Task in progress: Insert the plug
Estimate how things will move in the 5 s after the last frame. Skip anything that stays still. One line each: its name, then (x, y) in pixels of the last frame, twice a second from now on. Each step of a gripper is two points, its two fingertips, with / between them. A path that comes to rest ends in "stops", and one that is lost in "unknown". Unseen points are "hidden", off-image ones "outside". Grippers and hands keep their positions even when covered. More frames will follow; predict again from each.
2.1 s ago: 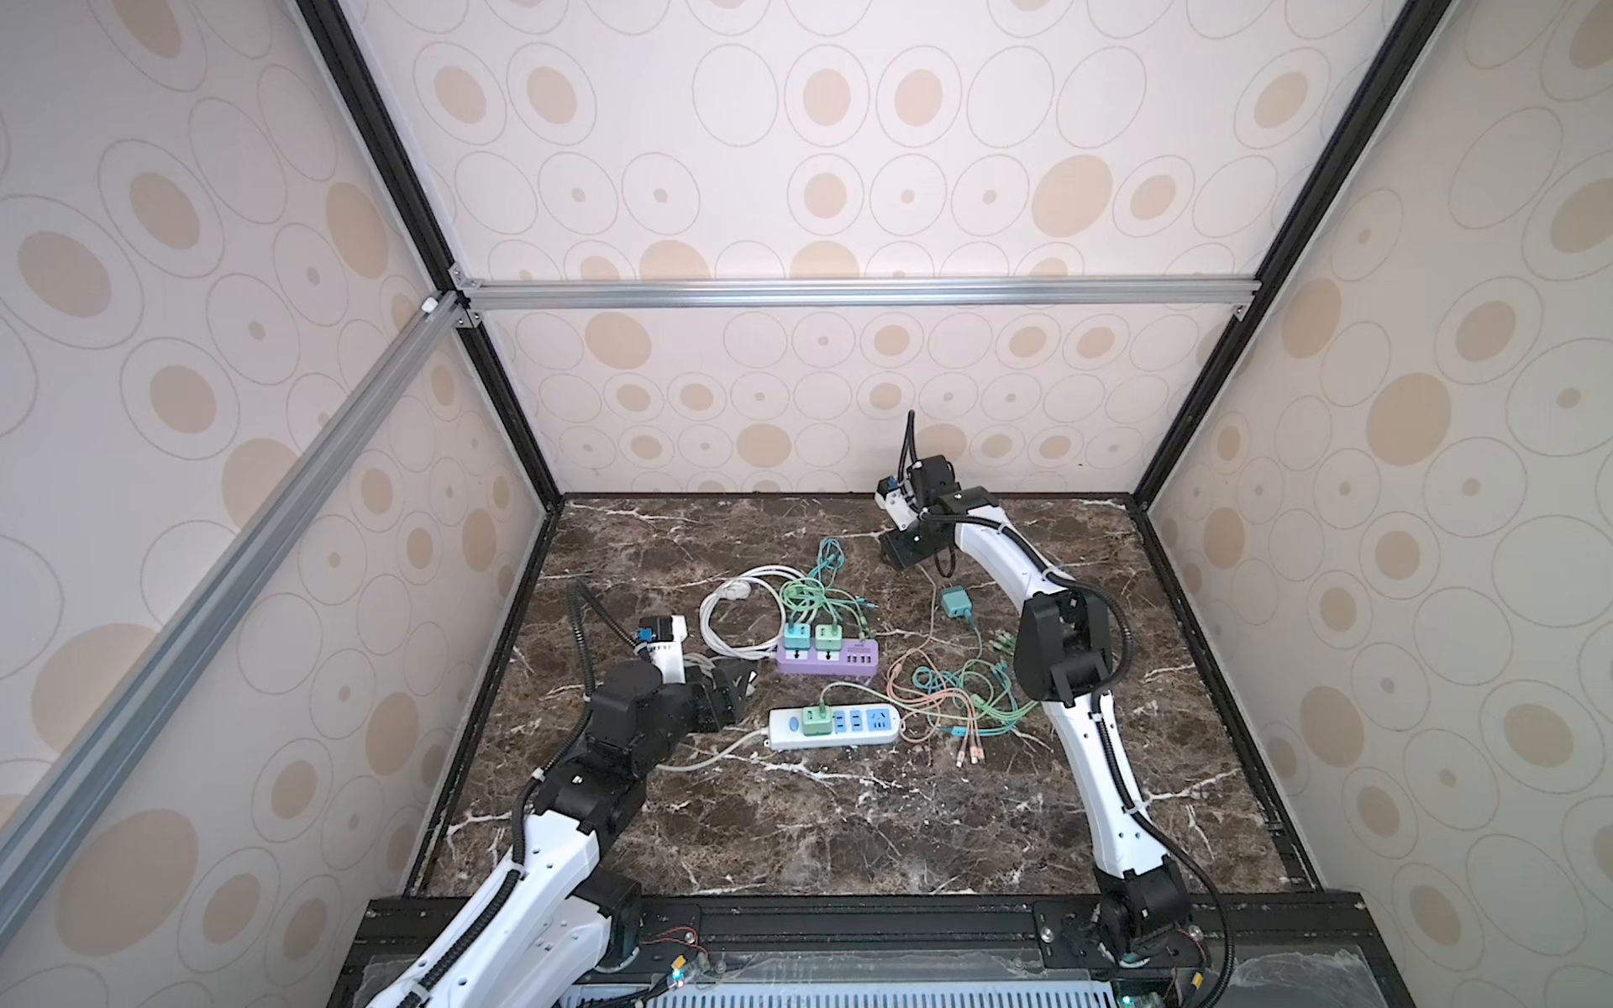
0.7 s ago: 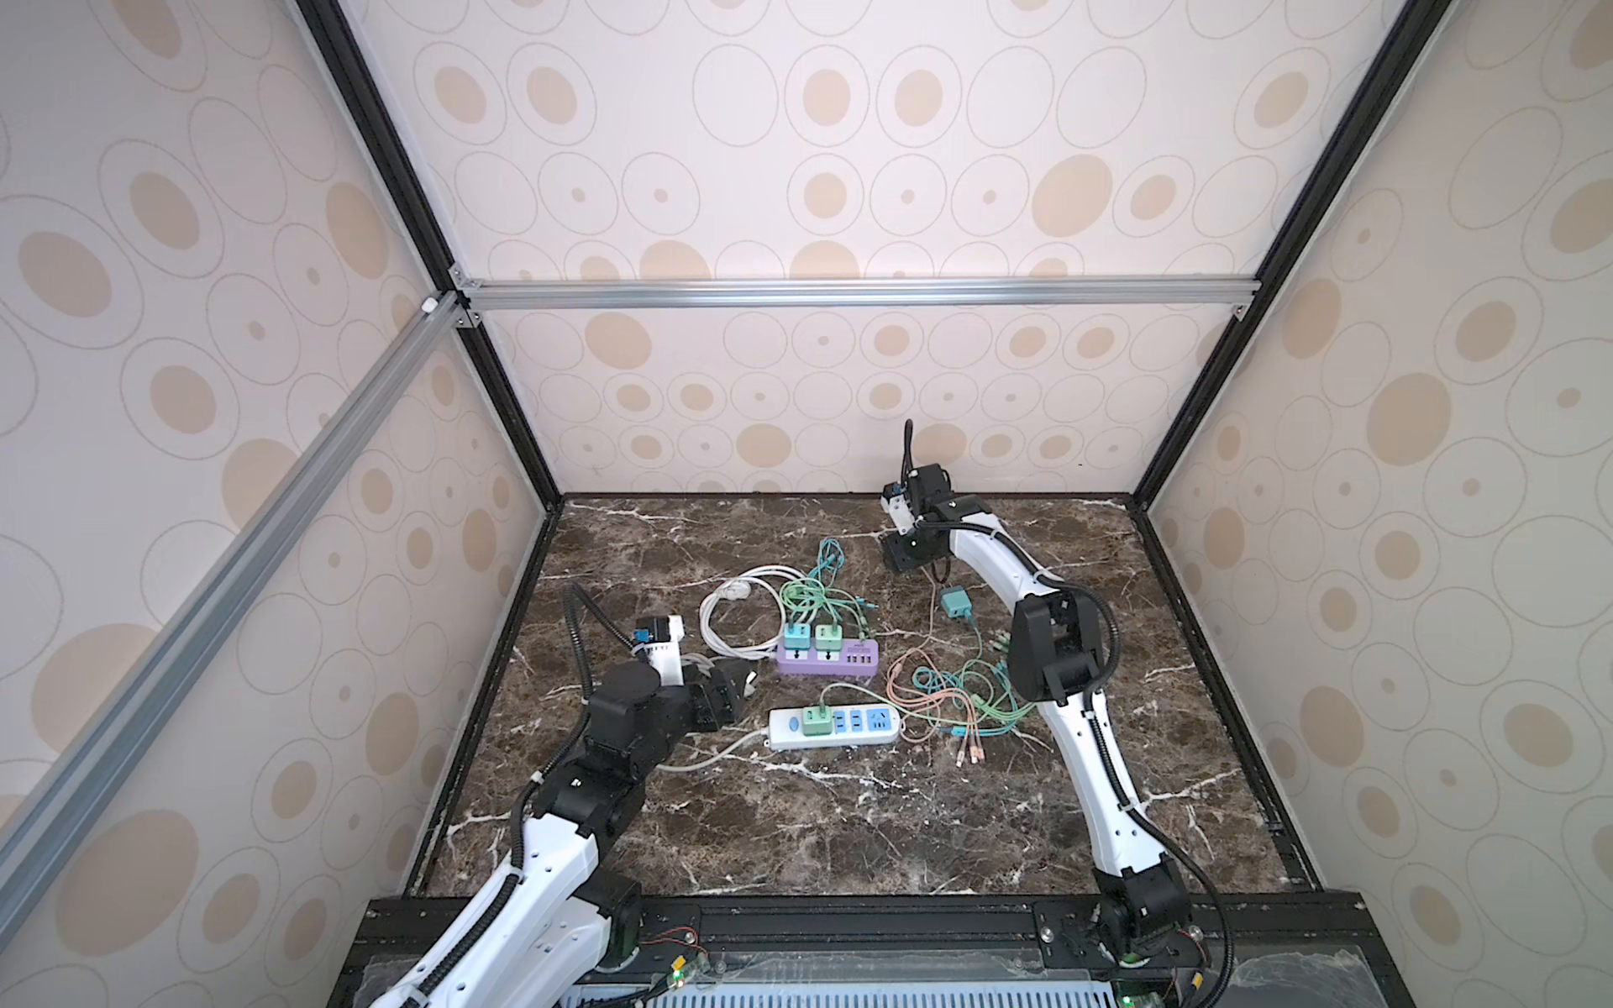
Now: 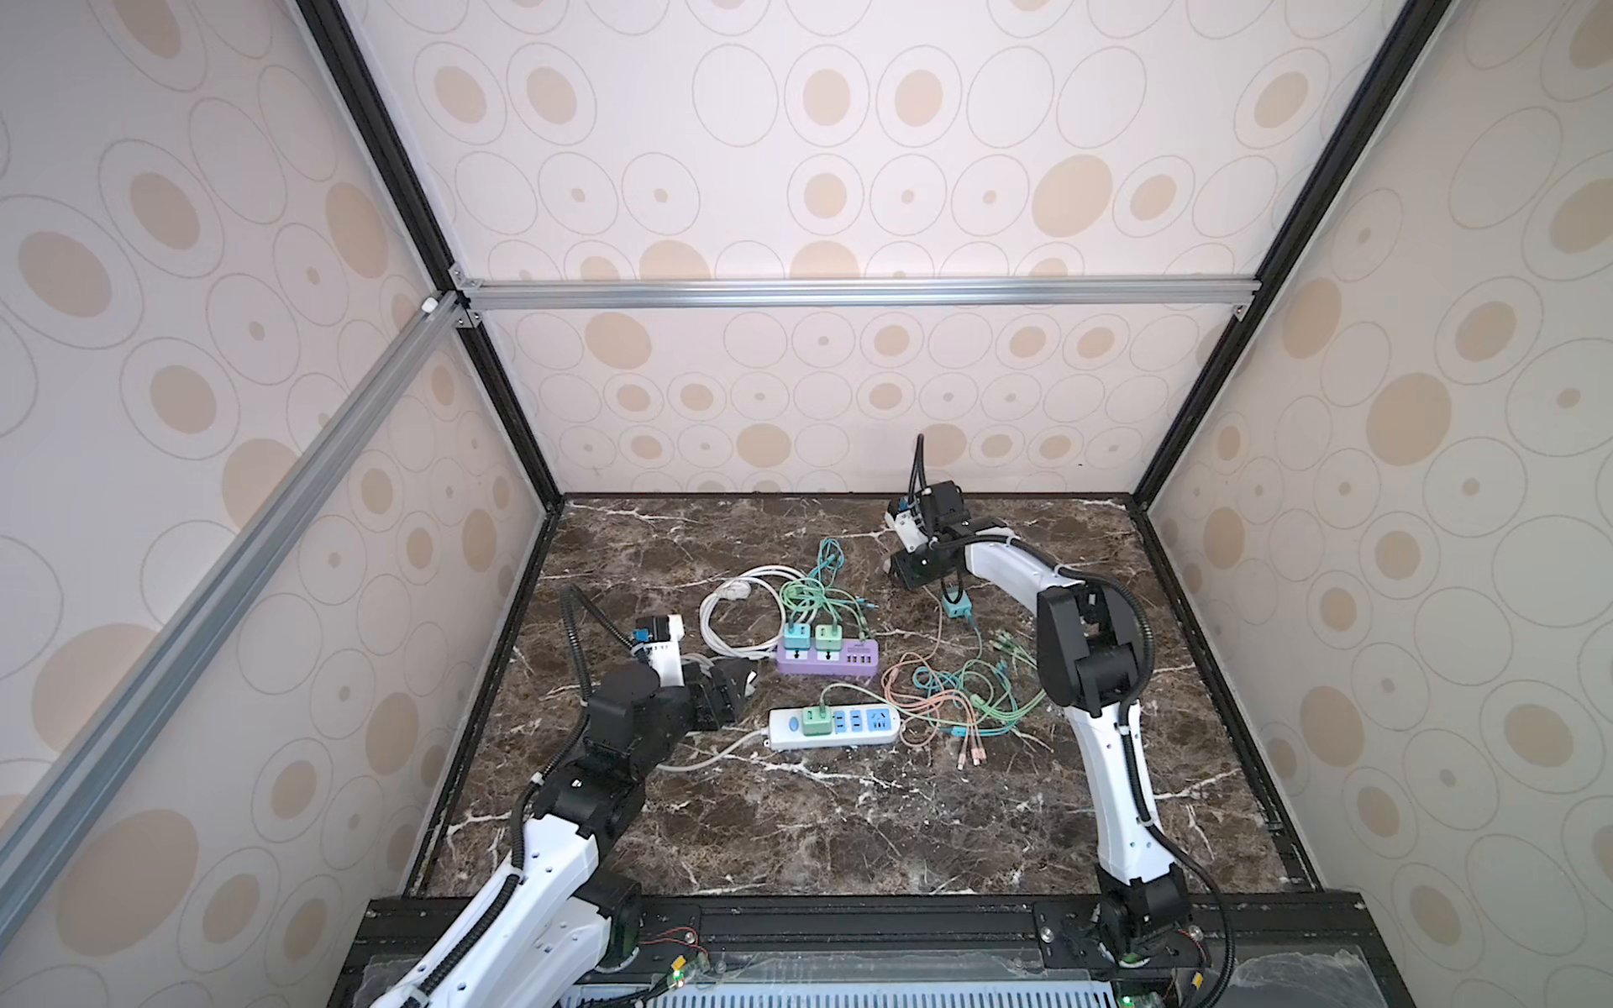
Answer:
pink plug: hidden (907, 547) (892, 559) (875, 602) (864, 627) (862, 635) (862, 633) (862, 630) (857, 605) (852, 592) (847, 594)
robot's left gripper: (699, 666)/(745, 662) (736, 648)/(777, 650) (787, 604)/(815, 619) (814, 611)/(830, 634) (831, 610)/(844, 626) (842, 622)/(853, 630) (846, 633)/(854, 639) (848, 628)/(854, 632) (840, 604)/(847, 609) stops
robot's right gripper: (891, 576)/(908, 569) (899, 563)/(915, 551) (890, 579)/(904, 557) (879, 622)/(890, 594) (868, 647)/(877, 616) (863, 656)/(871, 625) (863, 650)/(872, 619) (865, 648)/(877, 611) (893, 664)/(920, 621) (865, 662)/(878, 628) (861, 623)/(867, 594)

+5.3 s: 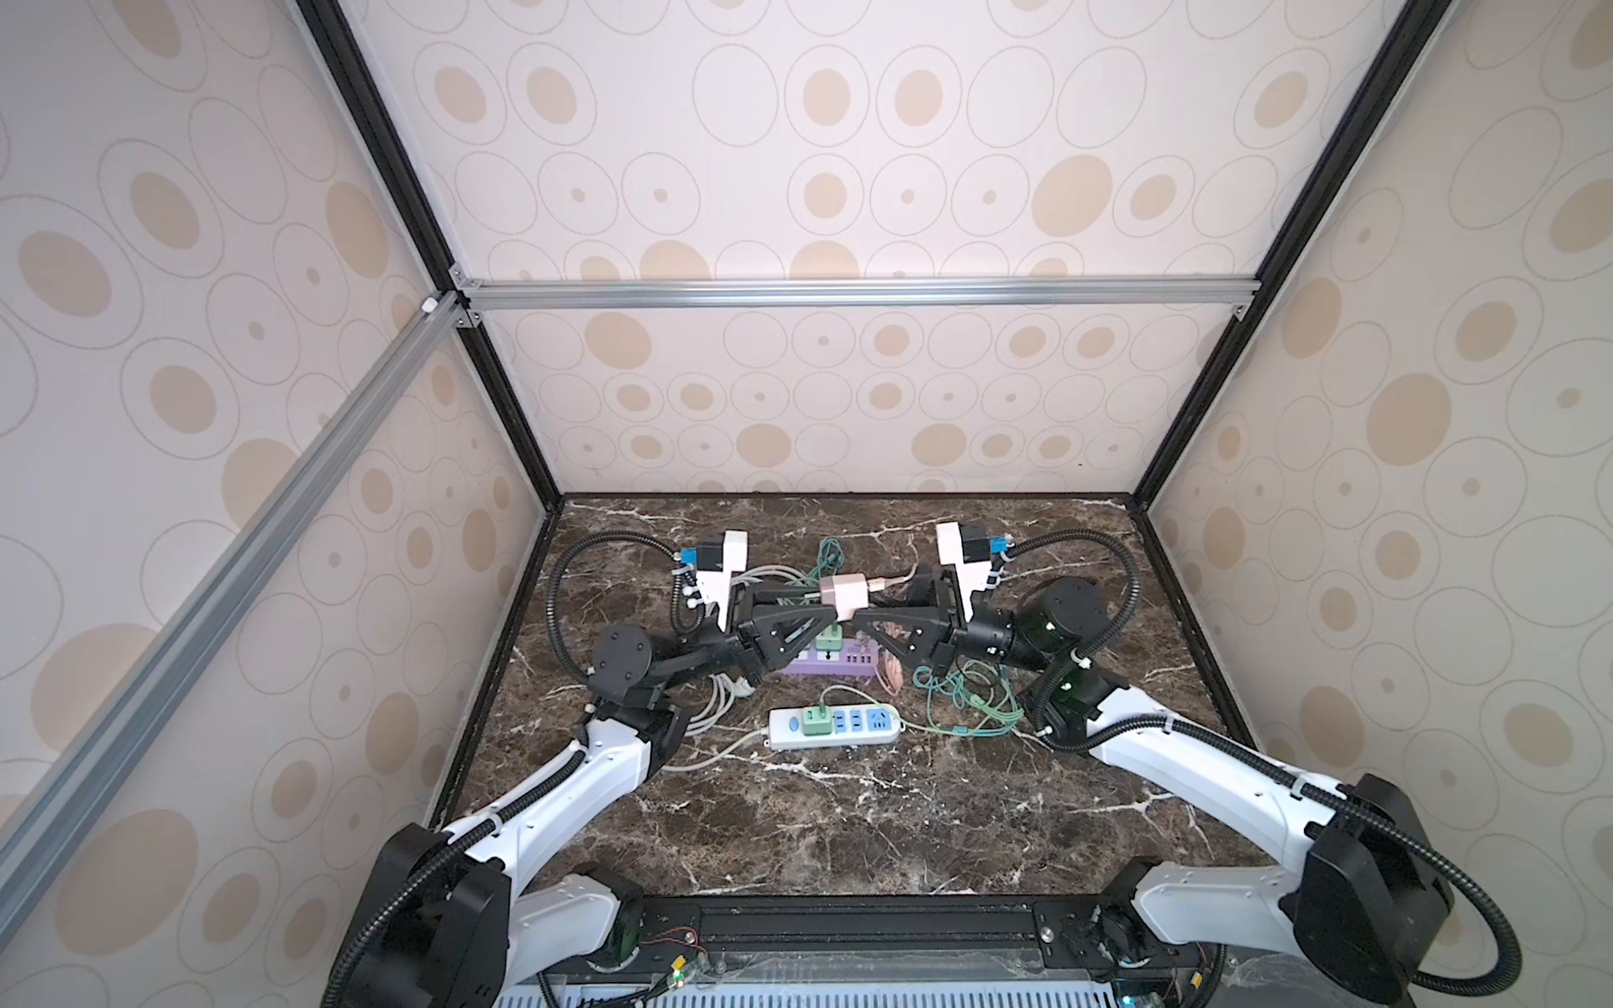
pink plug: (844, 595) (843, 596) (841, 597) (851, 598) (895, 576) (932, 567) (905, 622) (880, 673) hidden hidden hidden
robot's left gripper: (833, 597)/(835, 610) (832, 598)/(833, 612) (832, 600)/(832, 614) (830, 598)/(832, 616) (796, 595)/(820, 618) (750, 639)/(786, 640) (736, 693)/(772, 689) (745, 716)/(777, 712) (751, 725)/(780, 721) stops
robot's right gripper: (854, 614)/(855, 586) (851, 613)/(850, 588) (844, 609)/(842, 589) (841, 607)/(839, 591) (909, 566)/(917, 552) (925, 572)/(939, 563) (896, 626)/(910, 619) (870, 673)/(885, 667) (869, 688)/(884, 684) (861, 706)/(877, 703) (857, 706)/(874, 703)

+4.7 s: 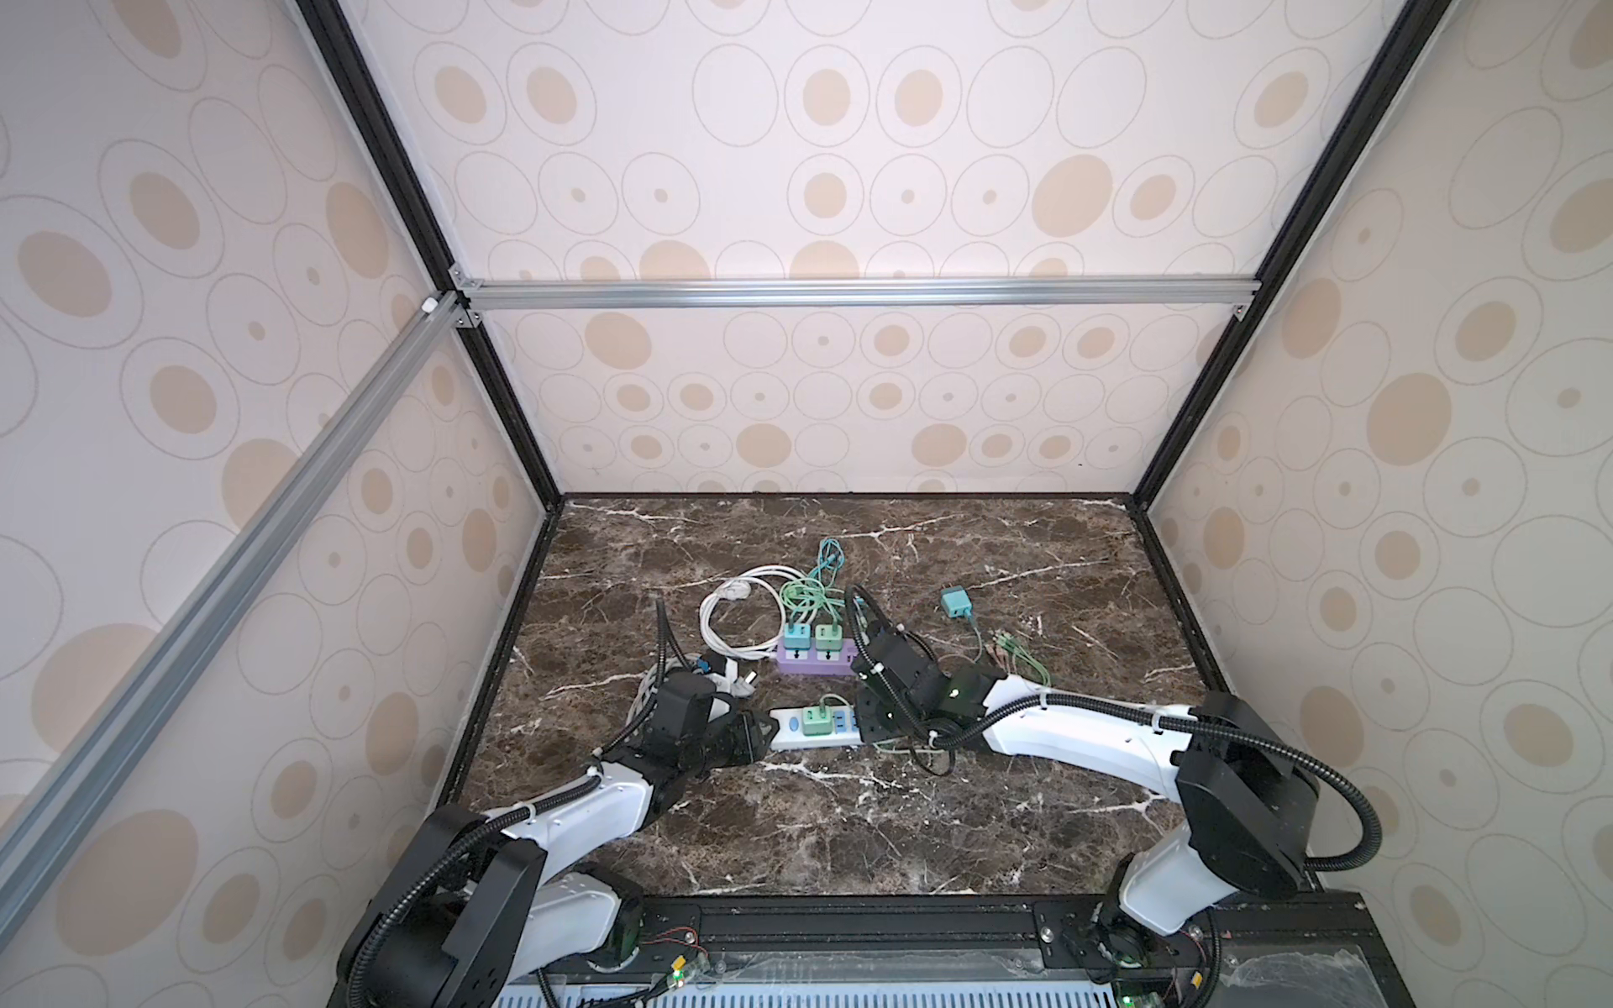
robot's left gripper: (756, 730)/(778, 727) (758, 728)/(780, 725) (759, 728)/(780, 725) (759, 728)/(780, 726) (760, 729)/(778, 727) (763, 728)/(778, 727) (763, 729)/(778, 727) (763, 729)/(778, 727) (763, 728)/(778, 726) (764, 715)/(779, 714) (769, 687)/(786, 686)
robot's right gripper: (861, 709)/(877, 706) (855, 706)/(872, 703) (856, 708)/(872, 705) (854, 710)/(871, 707) (852, 707)/(869, 704) (853, 707)/(870, 705) (852, 708)/(869, 706) (851, 708)/(867, 706) (852, 709)/(869, 706) (860, 720)/(884, 713) (867, 740)/(904, 727)

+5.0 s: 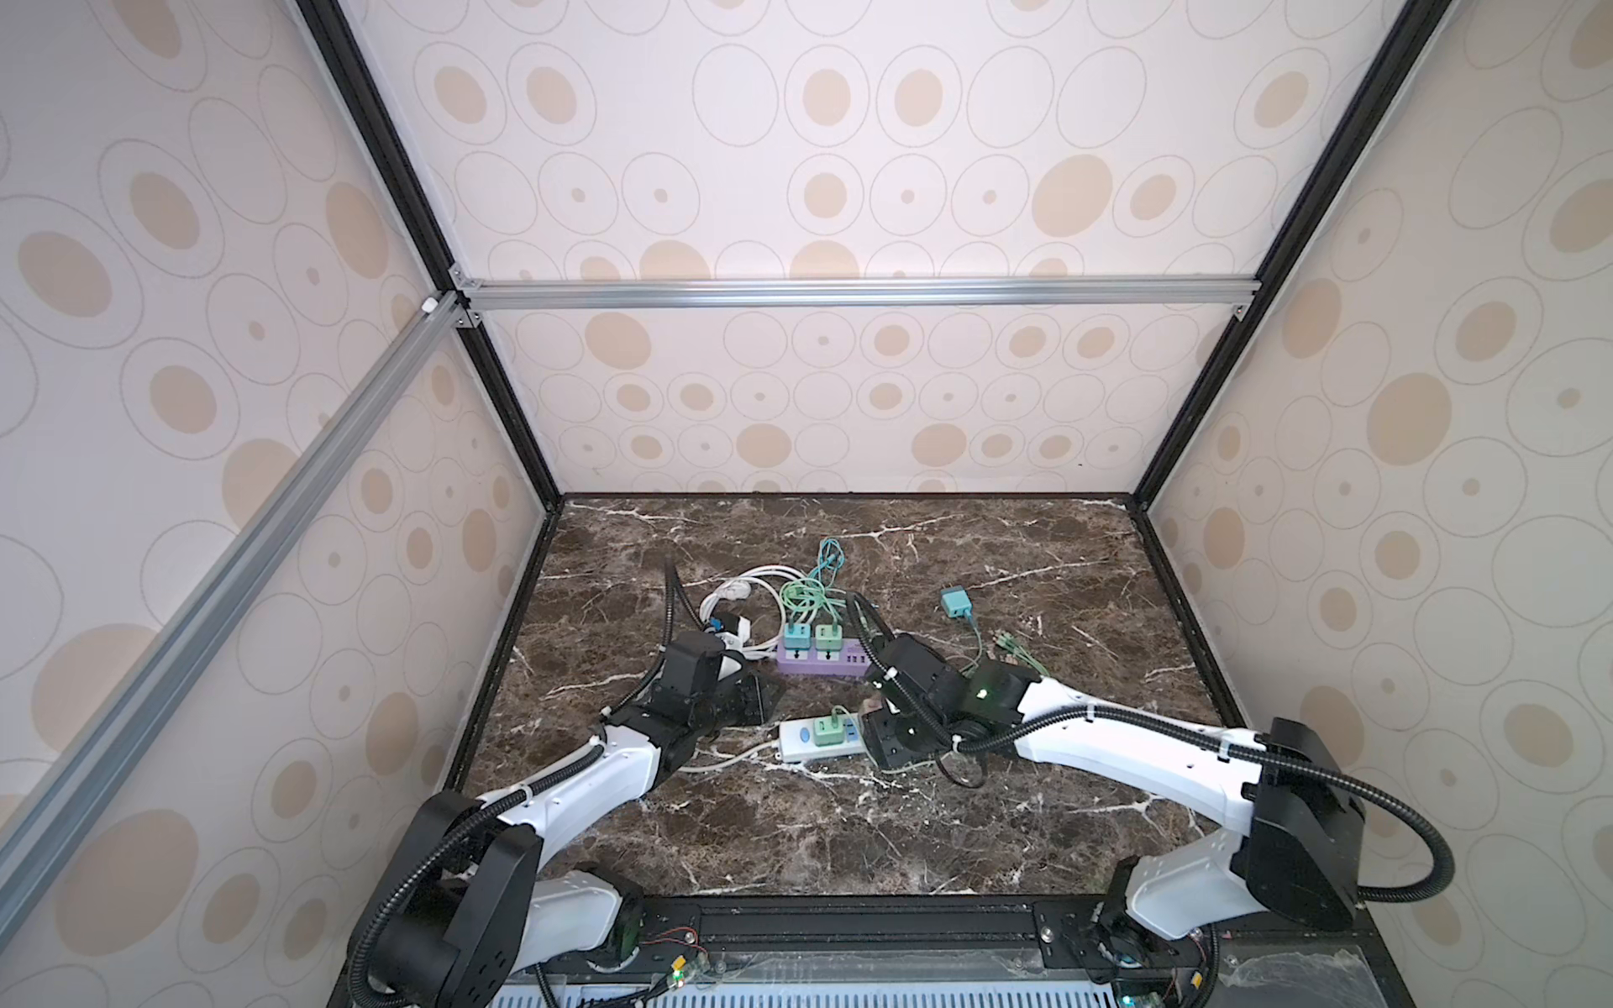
robot's left gripper: (769, 687)/(786, 686) (766, 682)/(785, 681) (759, 675)/(777, 674) (761, 682)/(780, 682) (770, 719)/(786, 717) (773, 729)/(788, 727) (771, 726)/(786, 724) (768, 703)/(783, 702) (757, 689)/(780, 688) (733, 657)/(775, 658) (719, 648)/(767, 649)
robot's right gripper: (867, 740)/(904, 727) (850, 773)/(875, 754) (913, 676)/(931, 669) (899, 704)/(918, 700) (874, 714)/(891, 711) (870, 716)/(885, 713) (864, 716)/(877, 714) (877, 702)/(901, 696) (921, 662)/(951, 656) (951, 605)/(986, 599) (941, 607)/(974, 602)

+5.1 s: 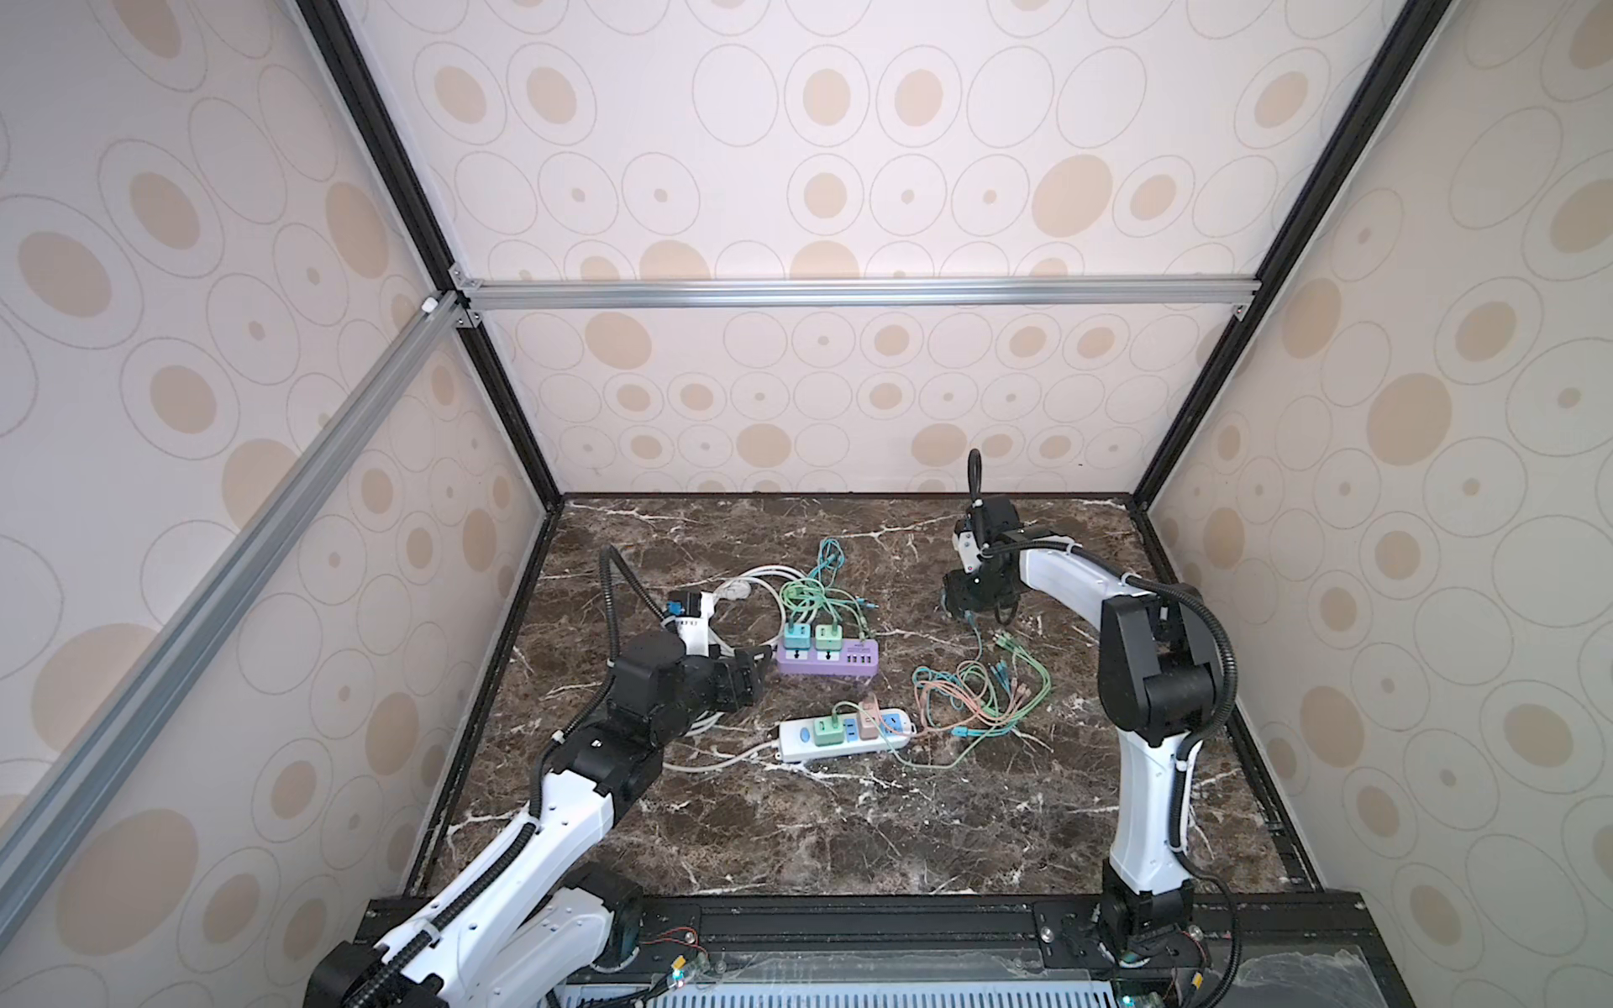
teal plug: hidden hidden hidden hidden hidden (965, 456) (1012, 391) (1028, 386) (1016, 451) (931, 596) (914, 621)
robot's left gripper: (719, 648)/(767, 649) (719, 649)/(767, 650) (723, 652)/(771, 653) (728, 651)/(775, 653) (746, 650)/(790, 653) (756, 647)/(797, 651) (770, 640)/(809, 648) (773, 642)/(811, 650) (785, 631)/(820, 642) (846, 607)/(871, 627) (882, 611)/(901, 630)
robot's right gripper: (946, 607)/(979, 602) (946, 607)/(976, 602) (945, 609)/(971, 604) (947, 609)/(968, 605) (966, 534)/(990, 528) (966, 473)/(993, 459) (996, 405)/(1029, 386) (1021, 391)/(1055, 376) (985, 500)/(1010, 479) (917, 618)/(933, 592) (900, 639)/(913, 610)

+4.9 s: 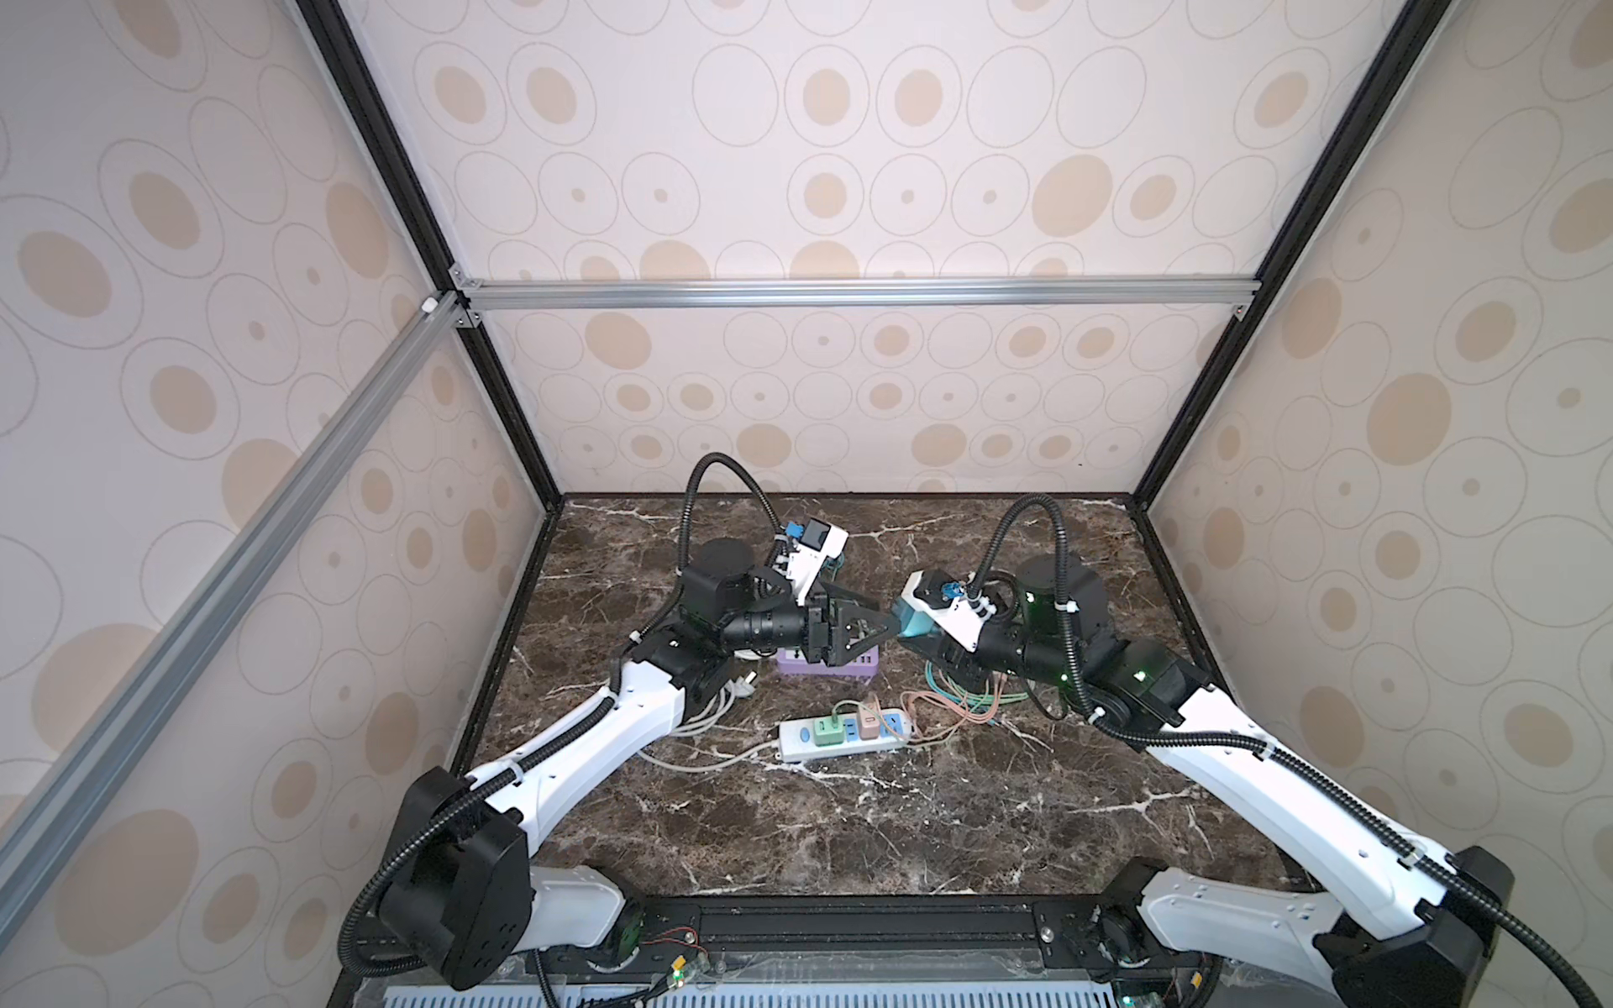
robot's right gripper: (902, 637)/(916, 608) (894, 646)/(907, 616) (898, 650)/(909, 619) (898, 650)/(908, 619) (895, 650)/(904, 619) (898, 655)/(915, 616) (923, 680)/(951, 644) (909, 654)/(915, 625) (911, 630)/(911, 602) (900, 618)/(898, 595) (895, 623)/(893, 602)

